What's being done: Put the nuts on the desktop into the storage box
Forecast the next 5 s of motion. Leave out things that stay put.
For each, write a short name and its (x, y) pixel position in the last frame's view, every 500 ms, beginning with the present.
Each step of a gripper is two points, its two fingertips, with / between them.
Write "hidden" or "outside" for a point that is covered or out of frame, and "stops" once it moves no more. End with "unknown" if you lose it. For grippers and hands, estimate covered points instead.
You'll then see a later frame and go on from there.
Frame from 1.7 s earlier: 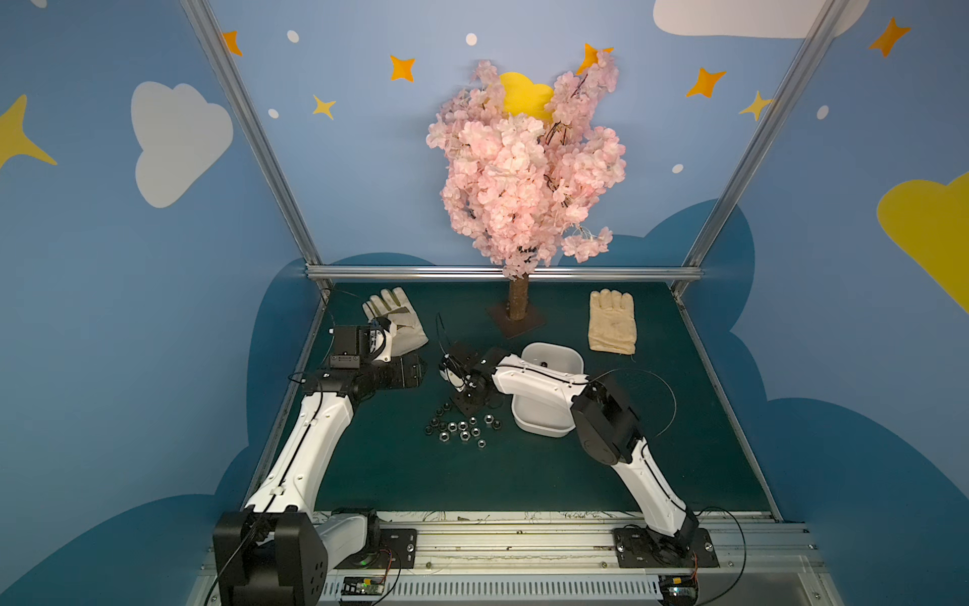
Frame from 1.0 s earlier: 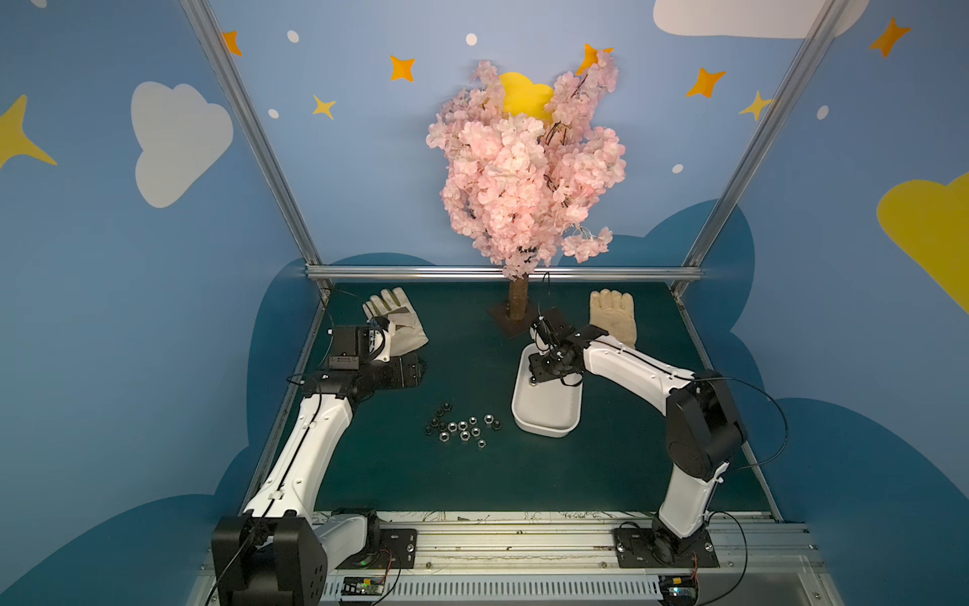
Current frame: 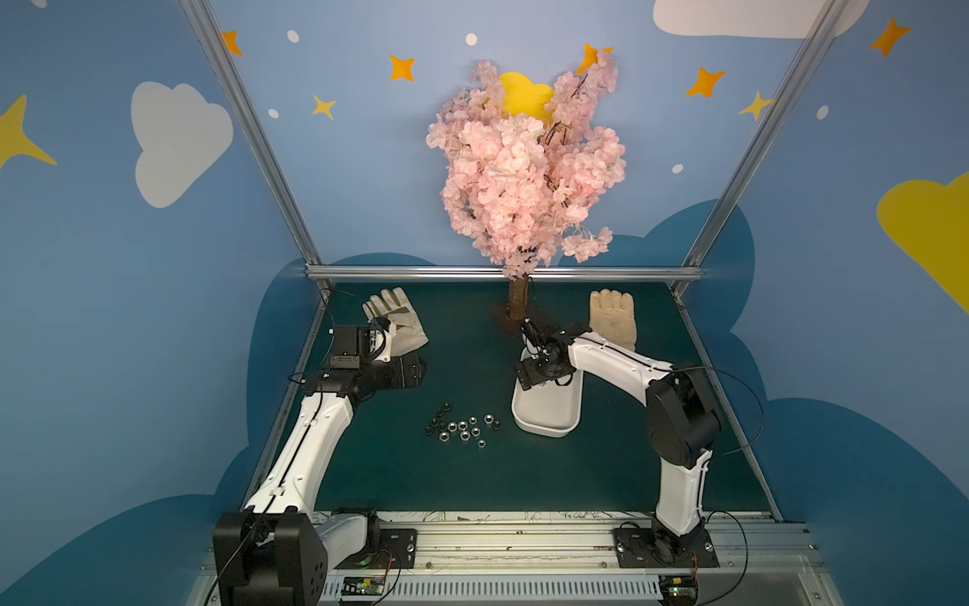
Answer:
left gripper: (422, 365)/(422, 379) (422, 365)/(422, 379) (421, 365)/(421, 379) (419, 365)/(419, 379) (419, 365)/(419, 379) (419, 365)/(419, 379) (419, 364)/(419, 379) (418, 364)/(418, 379) (419, 364)/(419, 379) (434, 369)/(434, 383) (451, 374)/(450, 388)
right gripper: (527, 388)/(521, 380) (495, 395)/(489, 387) (462, 402)/(456, 394) (448, 408)/(441, 400) (450, 406)/(445, 400) (462, 405)/(457, 398) (460, 403)/(456, 396) (459, 401)/(455, 395) (478, 394)/(473, 387) (517, 386)/(512, 380) (544, 392)/(539, 385)

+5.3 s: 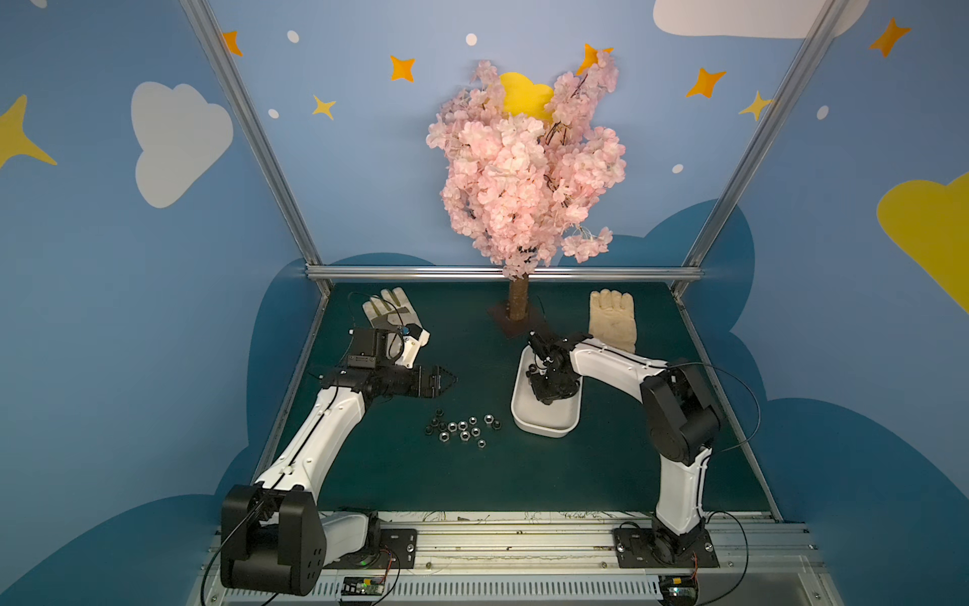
silver nut: (489, 420) (489, 420) (489, 420) hidden hidden hidden hidden (559, 385) hidden hidden hidden
right gripper: (547, 401)/(541, 394) (528, 396)/(521, 389) (499, 413)/(491, 405) (494, 420)/(486, 412) (491, 423)/(485, 416) (515, 400)/(510, 394) (547, 382)/(543, 376) (548, 387)/(543, 380) (525, 400)/(518, 392) (496, 419)/(489, 411) (496, 427)/(488, 419)

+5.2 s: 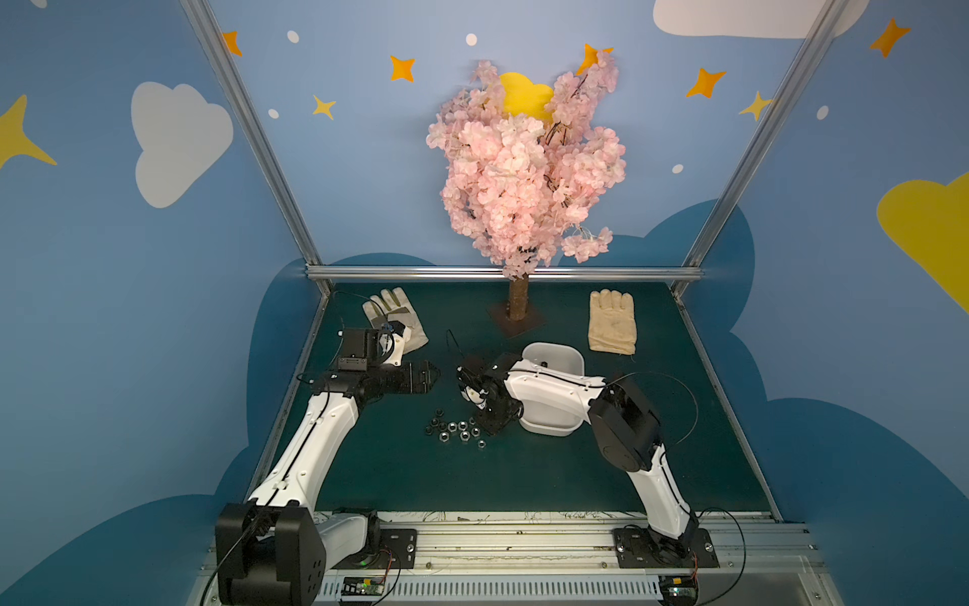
right gripper: (497, 429)/(489, 421) (495, 427)/(491, 421) (521, 406)/(516, 400) (536, 396)/(531, 390) (533, 391)/(527, 384) (504, 415)/(497, 408) (487, 441)/(479, 434) (484, 449)/(478, 442) (501, 426)/(496, 420) (531, 386)/(526, 380) (538, 390)/(534, 384)

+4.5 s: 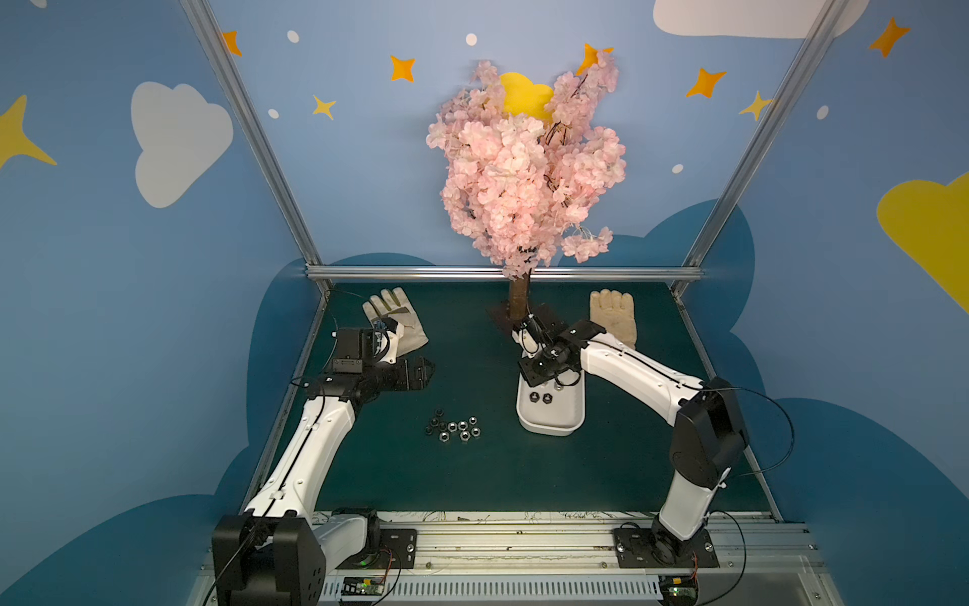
right gripper: (533, 383)/(528, 377) (539, 390)/(534, 384) (541, 391)/(535, 384) (529, 393)/(523, 386) (495, 421)/(488, 414) (479, 436)/(472, 428) (478, 439)/(472, 432) (490, 418)/(484, 412) (534, 371)/(529, 364) (544, 382)/(539, 376) (542, 387)/(536, 380)

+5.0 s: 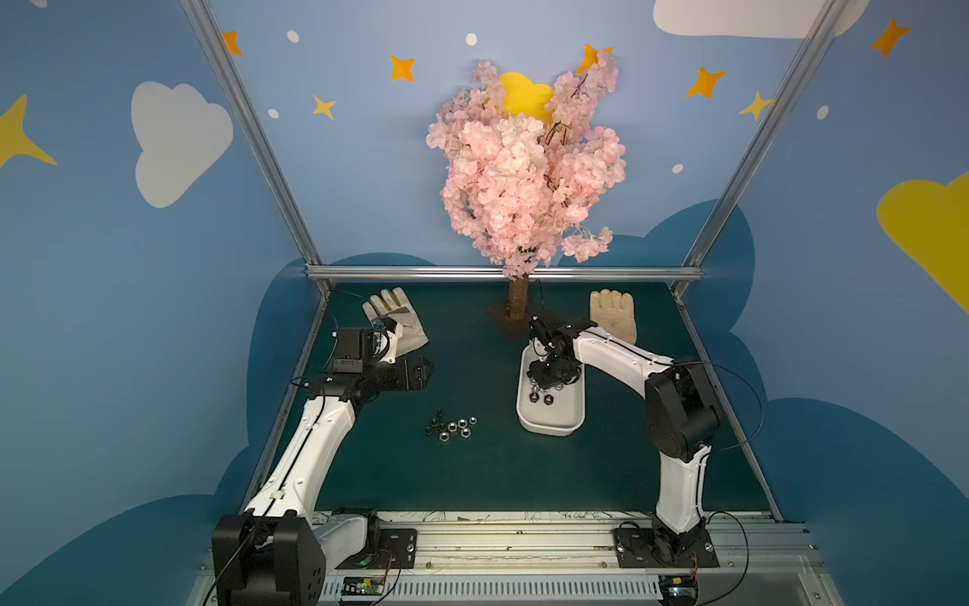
silver nut: (472, 421) (472, 421) (472, 421) hidden hidden hidden hidden hidden hidden (554, 374) (554, 374)
right gripper: (544, 386)/(538, 379) (518, 401)/(511, 394) (492, 417)/(485, 409) (479, 425)/(471, 418) (476, 426)/(470, 420) (506, 398)/(502, 392) (551, 377)/(547, 371) (554, 374)/(548, 367) (517, 403)/(510, 396) (475, 436)/(468, 429) (492, 414)/(485, 407)

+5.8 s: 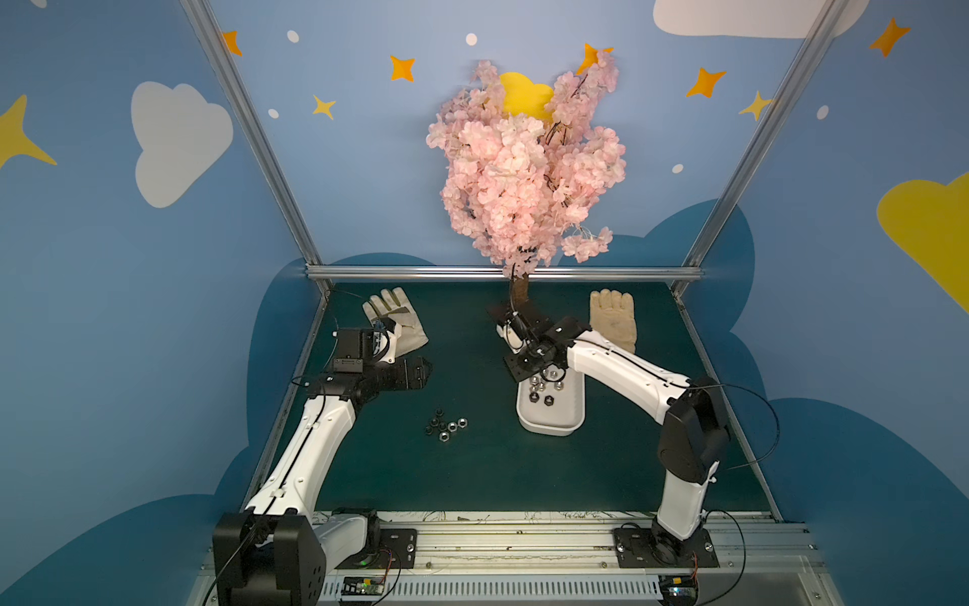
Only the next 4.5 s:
right gripper: (519, 379)/(513, 373) (546, 366)/(540, 360) (549, 365)/(542, 358) (516, 384)/(510, 376) (481, 423)/(474, 416) (466, 433)/(459, 426) (481, 423)/(476, 417) (535, 382)/(530, 376) (546, 392)/(541, 386) (546, 390)/(540, 383)

